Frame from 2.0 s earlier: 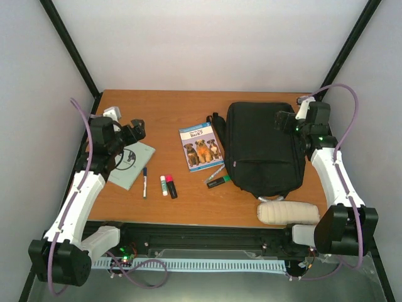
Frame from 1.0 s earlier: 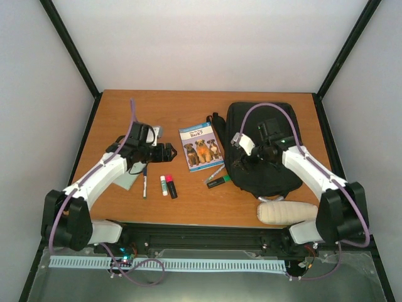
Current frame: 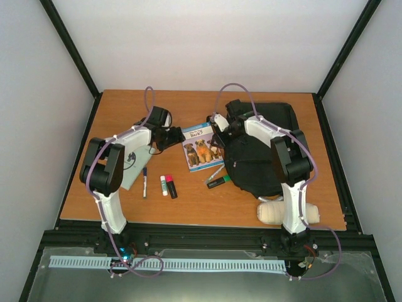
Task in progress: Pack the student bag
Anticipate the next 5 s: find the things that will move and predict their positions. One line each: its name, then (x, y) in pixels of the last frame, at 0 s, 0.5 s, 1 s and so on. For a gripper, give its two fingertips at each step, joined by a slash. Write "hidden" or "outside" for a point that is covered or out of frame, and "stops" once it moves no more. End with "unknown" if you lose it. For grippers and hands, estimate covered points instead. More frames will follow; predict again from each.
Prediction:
dog picture book: (201, 147) (202, 147) (202, 146) (200, 143) (192, 131) (209, 131) (223, 127) (228, 124) stops
robot's left gripper: (171, 145)/(186, 139) (180, 144)/(190, 138) (186, 143)/(191, 138) (190, 137)/(190, 136) (183, 124)/(183, 123) (191, 121)/(191, 121) (213, 116)/(213, 116) (216, 114)/(216, 114) (211, 113)/(211, 113) (213, 112)/(213, 112) (216, 115)/(216, 115)
robot's right gripper: (211, 145)/(218, 140) (212, 147)/(216, 144) (212, 147)/(216, 145) (210, 148)/(214, 145) (218, 133)/(229, 123) (251, 134)/(266, 124) (246, 136)/(253, 126) (248, 135)/(245, 127) (246, 138)/(251, 129) (240, 138)/(238, 129) (242, 140)/(239, 131)

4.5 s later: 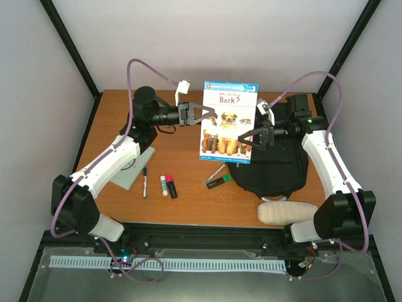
dog picture book: (229, 123) (229, 123) (229, 124) (238, 126) (267, 132) (278, 132) (281, 131) stops
black backpack: (266, 148) (266, 148) (266, 148) (266, 148) (266, 148) (266, 148) (266, 149) (259, 147) (245, 141) (232, 136) (230, 135)
silver pen: (215, 174) (215, 174) (215, 174) (215, 174) (215, 174) (215, 174) (215, 174) (213, 174) (209, 175) (205, 175) (205, 176)
robot's left gripper: (214, 112)/(214, 112) (216, 115)/(216, 115) (215, 114)/(216, 115) (214, 114)/(216, 114) (205, 133)/(214, 131) (215, 160)/(226, 162) (226, 143)/(239, 143) (222, 137)/(223, 137) (197, 131)/(198, 131) (186, 126)/(201, 126) (218, 150)/(228, 162)
robot's right gripper: (239, 139)/(237, 130) (243, 141)/(240, 132) (241, 136)/(242, 133) (247, 130)/(247, 130) (282, 138)/(282, 138) (285, 141)/(285, 140) stops

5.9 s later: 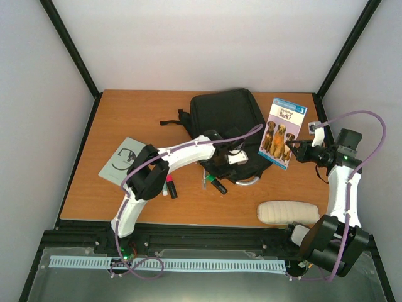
dog picture book: (283, 133) (285, 133) (293, 121) (284, 130) (272, 141) (261, 149) (253, 151) (249, 147) (246, 146) (243, 150) (241, 146)
black backpack: (229, 135) (229, 133) (233, 130) (232, 124) (233, 123) (234, 123) (235, 124) (235, 125) (234, 126) stops
robot's left gripper: (222, 165)/(228, 178) (227, 167)/(227, 167) (230, 140)/(230, 140) (227, 128)/(228, 128) (234, 106)/(235, 106) (232, 113)/(232, 113) (231, 119)/(231, 119) (233, 127)/(234, 128) (232, 130)/(232, 130) (230, 133)/(231, 133) (230, 134)/(230, 134)
robot's right gripper: (288, 143)/(289, 143) (289, 143)/(290, 143) (301, 128)/(302, 127) (292, 139)/(292, 139) (278, 153)/(278, 153) (270, 154)/(271, 155) (261, 156)/(261, 156) (256, 152)/(256, 152) (258, 145)/(267, 147) (257, 172)/(265, 162) (258, 172)/(264, 160)

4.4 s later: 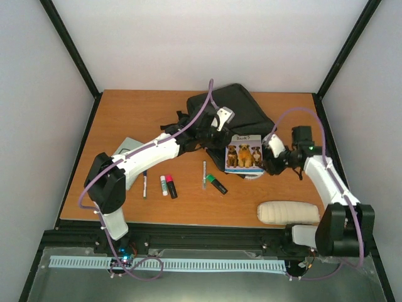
dog picture book: (244, 150) (242, 147) (240, 143) (239, 141) (240, 142) (239, 143) (239, 141) (230, 138) (231, 139) (230, 137) (227, 134)
black backpack: (232, 129) (232, 129) (232, 129) (232, 130) (232, 131) (232, 132) (232, 132) (216, 128) stops
robot's right gripper: (259, 165)/(268, 158) (257, 174)/(263, 162) (260, 157)/(265, 149) (255, 159)/(261, 149) (257, 143)/(264, 131) (254, 176)/(255, 170) (252, 166)/(252, 161) (247, 155)/(248, 150) (248, 157)/(249, 152) (243, 158)/(243, 153) (236, 146)/(237, 140)

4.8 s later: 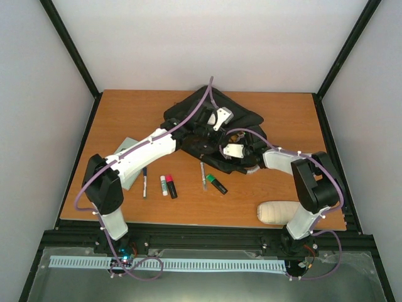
black backpack: (216, 130) (217, 131) (218, 132) (221, 132) (234, 125) (249, 123) (258, 123) (262, 126) (267, 133) (268, 139) (269, 142)
robot's left gripper: (227, 136)/(228, 136) (225, 136)/(225, 136) (200, 127)/(219, 136) (177, 149)/(196, 142) (200, 133)/(215, 128) (216, 130)/(229, 127) (227, 135)/(240, 133) (229, 136)/(243, 135) (233, 138)/(249, 137) (213, 122)/(235, 125) (145, 132)/(170, 134)
robot's right gripper: (239, 151)/(239, 145) (236, 149)/(236, 142) (244, 159)/(245, 151) (249, 169)/(251, 161) (255, 182)/(258, 171) (260, 158)/(266, 150) (272, 143)/(279, 138) (274, 162)/(280, 157) (260, 176)/(265, 170) (255, 152)/(273, 136) (244, 151)/(260, 137)

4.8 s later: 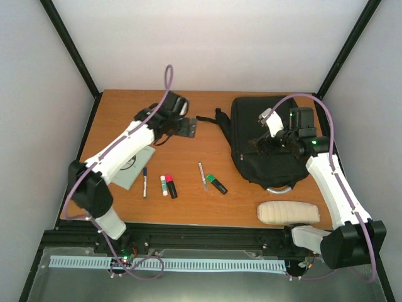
grey-green notebook: (127, 164) (127, 164) (127, 164) (127, 164) (127, 164) (127, 164) (129, 161) (142, 145) (149, 142) (152, 143) (163, 144)
robot's left gripper: (170, 124)/(193, 128) (116, 148)/(140, 144) (110, 174)/(132, 163) (116, 176)/(136, 163) (108, 154)/(127, 141) (108, 175)/(125, 158) (117, 172)/(132, 155) (136, 153)/(151, 138) (140, 145)/(159, 134) (128, 132)/(148, 124) (133, 140)/(151, 132)
robot's right gripper: (249, 143)/(267, 128) (249, 152)/(266, 138) (250, 149)/(267, 138) (245, 154)/(258, 142) (236, 160)/(247, 148) (226, 170)/(234, 156) (226, 171)/(234, 158) (227, 172)/(235, 159) (226, 167)/(234, 156) (215, 154)/(223, 145) (207, 154)/(217, 147)

